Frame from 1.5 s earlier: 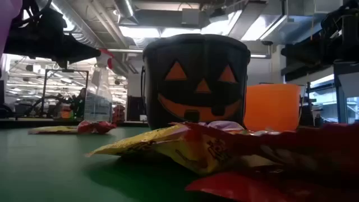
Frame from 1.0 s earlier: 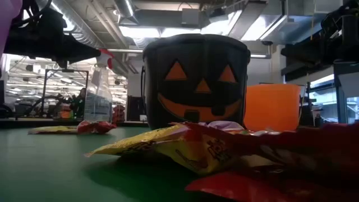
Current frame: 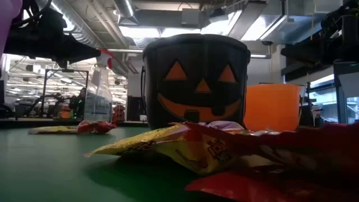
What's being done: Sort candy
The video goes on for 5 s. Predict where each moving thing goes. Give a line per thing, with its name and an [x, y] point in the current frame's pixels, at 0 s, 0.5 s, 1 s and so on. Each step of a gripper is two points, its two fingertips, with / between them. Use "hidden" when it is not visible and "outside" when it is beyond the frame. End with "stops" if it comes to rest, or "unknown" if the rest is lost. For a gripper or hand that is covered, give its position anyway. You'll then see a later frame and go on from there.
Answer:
robot's right gripper: [282, 48]/[282, 49] [282, 48]/[282, 49] [282, 48]/[282, 49] [282, 42]/[282, 43] [286, 22]/[285, 23] [291, 9]/[290, 10] [280, 49]/[280, 49] [285, 58]/[282, 63] [289, 84]/[287, 88] [328, 103]/[327, 111] [356, 111]/[344, 114]

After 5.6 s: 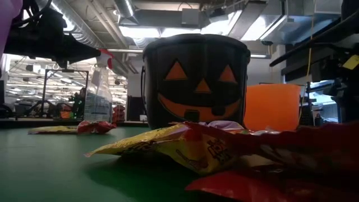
robot's right gripper: outside/[349, 136] [337, 120]/[335, 119] [353, 120]/[346, 117] [347, 135]/[340, 128] [344, 138]/[339, 135] [336, 120]/[334, 120] [318, 91]/[318, 91] [313, 82]/[312, 82] [324, 105]/[320, 106] [342, 137]/[337, 136] [338, 137]/[338, 136]

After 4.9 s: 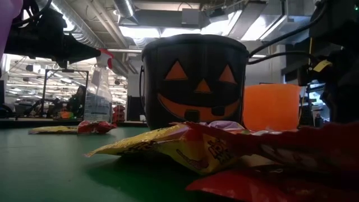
red candy packet: hidden [322, 126] [310, 108] [306, 123] hidden hidden hidden hidden [290, 79] [269, 38] [265, 30]
robot's right gripper: [339, 137]/[338, 137] [332, 118]/[332, 118] [311, 85]/[311, 85] [296, 63]/[296, 63] [320, 95]/[319, 96] [334, 131]/[330, 128] [338, 140]/[335, 137] [336, 131]/[335, 129] [309, 96]/[308, 96] [268, 32]/[268, 36] outside

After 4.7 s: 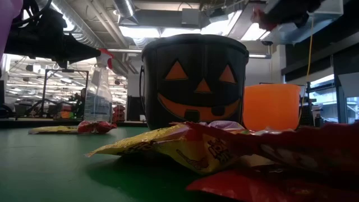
red candy packet: [264, 20] [266, 36] [268, 53] [271, 69] [277, 81] hidden hidden hidden hidden hidden hidden
robot's right gripper: [263, 13]/[263, 18] outside/[265, 4] [272, 50]/[276, 51] [268, 69]/[271, 70] [275, 73]/[278, 74] [271, 77]/[277, 79] [269, 50]/[271, 56] [279, 75]/[277, 78] [280, 109]/[279, 109] [282, 130]/[281, 127] [286, 134]/[285, 133]

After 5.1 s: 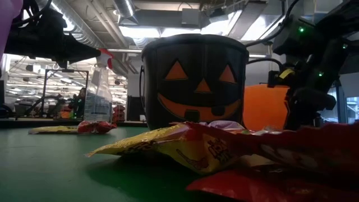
orange candy in clear wrapper: hidden [271, 112] [263, 85] [250, 45] [236, 24] [220, 16] [208, 10] hidden hidden hidden hidden
robot's right gripper: [286, 134]/[286, 134] [283, 125]/[283, 125] [269, 82]/[269, 83] [252, 41]/[251, 42] [245, 12]/[244, 13] [222, 5]/[222, 6] [207, 9]/[207, 10] [205, 38]/[204, 39] [199, 50]/[198, 51] [202, 63]/[199, 65] [203, 47]/[199, 51]

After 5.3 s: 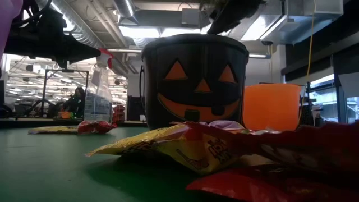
yellow candy packet: hidden hidden hidden hidden hidden hidden hidden [316, 118] [291, 88] [260, 52] [228, 15]
robot's left gripper: [100, 52]/[100, 52] [100, 52]/[100, 52] [100, 52]/[100, 52] [100, 50]/[100, 50] [100, 48]/[100, 48] [100, 49]/[100, 48] [100, 49]/[100, 48] [100, 49]/[100, 49] [100, 47]/[100, 47] [99, 29]/[99, 29] [122, 1]/[122, 1]
robot's right gripper: [215, 23]/[211, 28] [230, 40]/[227, 44] [251, 53]/[249, 56] [299, 85]/[297, 87] [331, 115]/[331, 114] [345, 139]/[347, 135] [340, 138]/[340, 136] [319, 120]/[319, 120] [271, 70]/[271, 70] [232, 23]/[232, 25] [225, 10]/[225, 12]

